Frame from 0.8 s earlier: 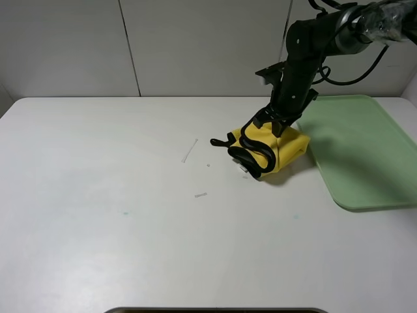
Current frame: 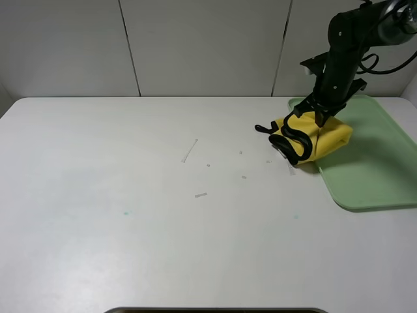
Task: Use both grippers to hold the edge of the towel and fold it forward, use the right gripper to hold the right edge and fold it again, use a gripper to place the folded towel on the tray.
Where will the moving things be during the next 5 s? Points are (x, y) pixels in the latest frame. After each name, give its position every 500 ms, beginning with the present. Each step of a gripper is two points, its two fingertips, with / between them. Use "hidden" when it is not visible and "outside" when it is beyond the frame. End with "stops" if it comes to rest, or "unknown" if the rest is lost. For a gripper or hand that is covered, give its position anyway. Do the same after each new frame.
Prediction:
yellow towel with black trim: (311, 137) (336, 135) (354, 133) stops
black robot gripper: (320, 127)/(324, 123) (346, 126)/(350, 122) (365, 125)/(369, 122) (361, 124)/(374, 120) (351, 122)/(396, 117) (357, 108)/(407, 107) (368, 102)/(416, 101) (391, 113)/(416, 112) (411, 124)/(416, 123) outside outside

